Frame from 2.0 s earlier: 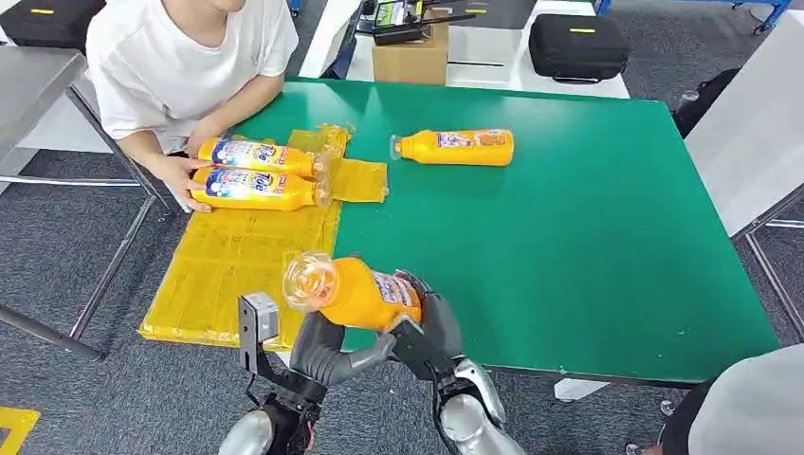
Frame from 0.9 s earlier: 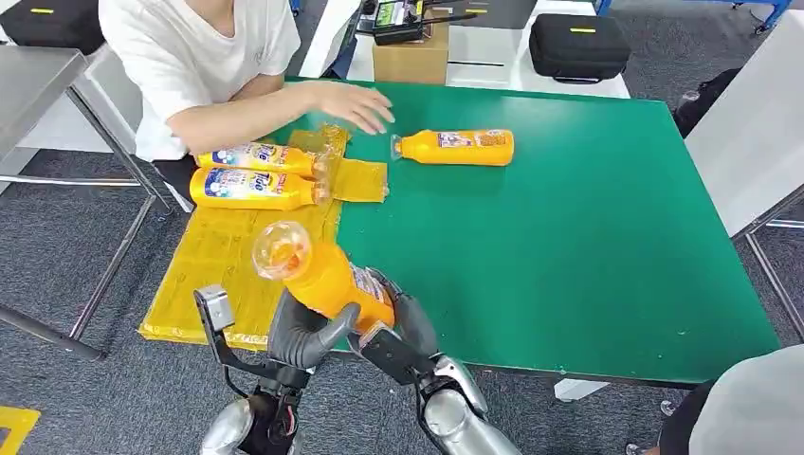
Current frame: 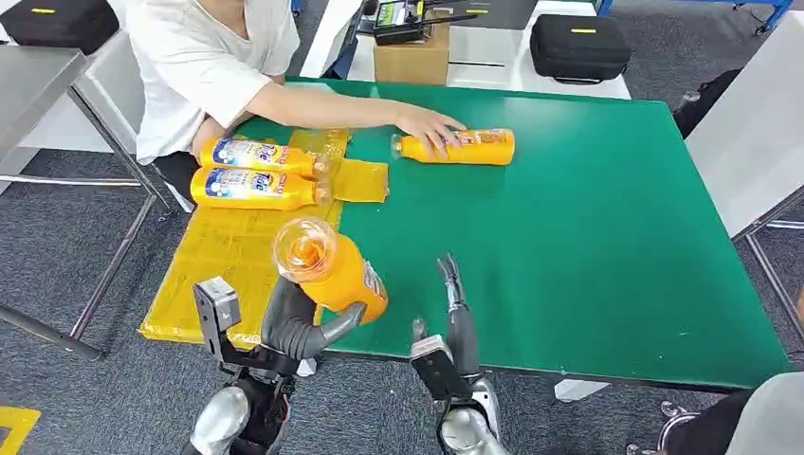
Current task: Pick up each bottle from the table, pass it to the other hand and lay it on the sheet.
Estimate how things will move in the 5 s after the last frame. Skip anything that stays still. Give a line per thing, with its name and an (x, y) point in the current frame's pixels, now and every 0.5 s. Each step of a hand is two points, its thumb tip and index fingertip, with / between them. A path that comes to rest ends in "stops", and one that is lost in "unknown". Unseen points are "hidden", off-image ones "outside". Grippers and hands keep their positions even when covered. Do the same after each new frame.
orange detergent bottle: (335, 273) (339, 271) (303, 254) (241, 251) (239, 249) (245, 250) (247, 238) (248, 223) stops
orange detergent bottle: (455, 147) (454, 178) (443, 266) (438, 283) (438, 285) (440, 287) (439, 288) (438, 288) (438, 288) (438, 287) (435, 282)
left robot hand: (362, 307)/(309, 246) (353, 305)/(330, 234) (317, 275)/(305, 225) (270, 261)/(253, 222) (274, 261)/(256, 224) (288, 268)/(272, 211) (293, 260)/(262, 196) (281, 239)/(222, 182) (285, 228)/(206, 166) (296, 222)/(210, 162) (316, 224)/(238, 158)
right robot hand: (418, 322)/(441, 259) (470, 332)/(492, 273) (479, 342)/(492, 277) (477, 344)/(486, 273) (475, 339)/(477, 268) (473, 342)/(476, 270) (472, 346)/(482, 272) (469, 332)/(494, 261) (472, 319)/(502, 248) (468, 315)/(491, 250) (455, 307)/(478, 244)
human hand on the left: (457, 129)/(460, 146) (457, 163)/(455, 186) (452, 246)/(437, 271) (454, 266)/(436, 283) (241, 75)/(244, 93) (207, 197)/(198, 232) (199, 225)/(184, 263) (199, 203)/(187, 236) (195, 161)/(187, 189) (233, 81)/(235, 100) (229, 66)/(234, 83)
human hand holding white device: outside outside (736, 283)/(688, 332) (705, 245)/(652, 278) (761, 231)/(691, 260) outside outside outside (782, 211)/(745, 210) (786, 262)/(728, 239) (758, 273)/(713, 246)

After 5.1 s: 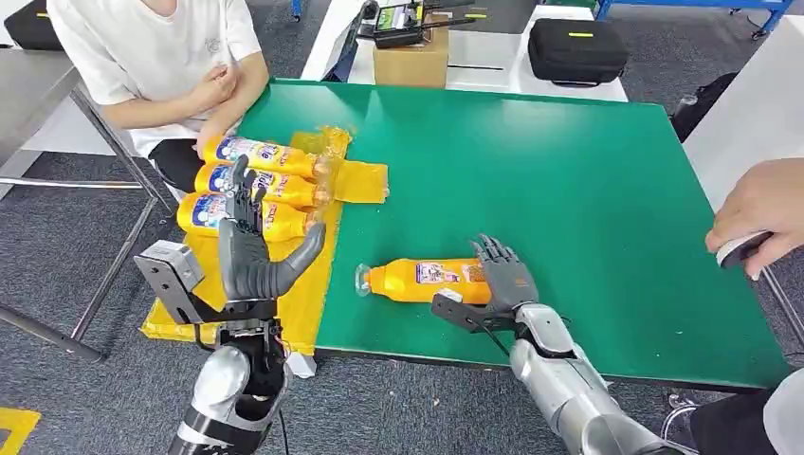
orange detergent bottle: (435, 280) (438, 269) (436, 258) (462, 236) (411, 244) (341, 280) (322, 294) (318, 288) (315, 290) (307, 276) (296, 260)
left robot hand: (320, 225)/(245, 157) (327, 229)/(254, 158) (331, 236)/(264, 168) (348, 285)/(298, 214) (371, 338)/(336, 260) (376, 340)/(346, 252) (372, 327)/(340, 237) (360, 324)/(324, 249) (350, 330)/(309, 267) (343, 309)/(293, 252) (330, 286)/(286, 235)
right robot hand: (452, 305)/(475, 243) (456, 297)/(477, 250) (452, 306)/(473, 260) (455, 295)/(492, 259) (412, 306)/(448, 257) (365, 342)/(382, 274) (351, 357)/(361, 283) (342, 360)/(354, 271) (358, 353)/(350, 267) (396, 342)/(383, 270) (418, 338)/(410, 267)
human hand on the left: (226, 67)/(231, 83) (268, 55)/(276, 73) (295, 53)/(306, 72) (308, 49)/(319, 69) stops

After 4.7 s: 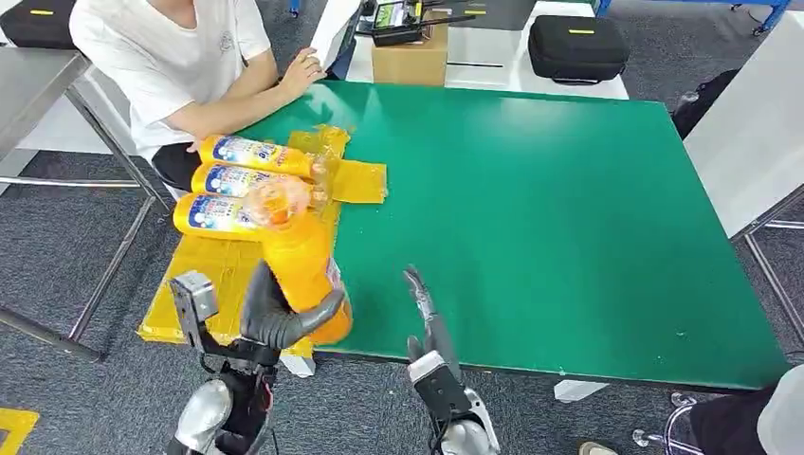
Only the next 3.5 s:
orange detergent bottle: (301, 264) (293, 258) (284, 251) (283, 248) (288, 253) (290, 261) stops
left robot hand: (340, 293)/(285, 239) (323, 282)/(286, 233) (305, 271)/(287, 226) (294, 270)/(290, 222) (292, 283)/(296, 224) (300, 279)/(296, 214) (315, 246)/(299, 181) (289, 238)/(229, 170)
right robot hand: (412, 339)/(406, 271) (423, 337)/(414, 265) (433, 335)/(421, 258) (440, 332)/(427, 254) (443, 330)/(429, 253) (444, 330)/(432, 252) (445, 334)/(437, 254) (520, 289)/(543, 264)
human hand holding white device: outside outside (784, 304)/(708, 341) (798, 341)/(736, 366) (802, 362)/(761, 381) outside outside outside

